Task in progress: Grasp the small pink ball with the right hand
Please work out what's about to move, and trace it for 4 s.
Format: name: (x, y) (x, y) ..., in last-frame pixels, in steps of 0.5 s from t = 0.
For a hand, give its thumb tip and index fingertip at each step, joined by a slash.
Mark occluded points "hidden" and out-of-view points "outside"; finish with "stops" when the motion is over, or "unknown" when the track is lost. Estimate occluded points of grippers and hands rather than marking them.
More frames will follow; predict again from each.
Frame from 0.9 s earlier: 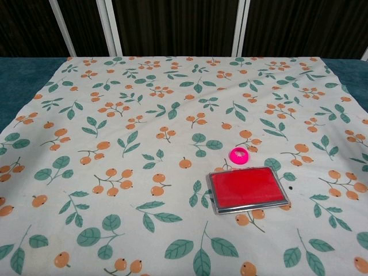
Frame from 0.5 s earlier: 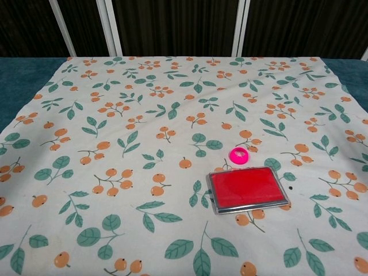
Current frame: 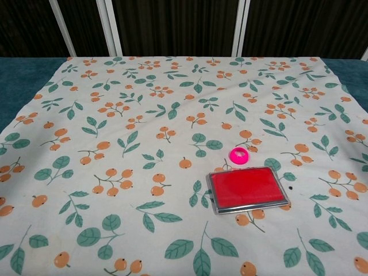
small pink ring-shaped ball: (239, 156) (239, 156) (239, 156) (239, 156) (239, 156) (239, 156) (239, 156) (236, 142) (234, 132)
five-fingered robot hand: outside outside (327, 136)/(306, 95) (285, 149)/(268, 114) (258, 164)/(244, 135) (245, 165)/(233, 143) (238, 164)/(230, 146) (234, 149)/(229, 132) (231, 139)/(229, 121)

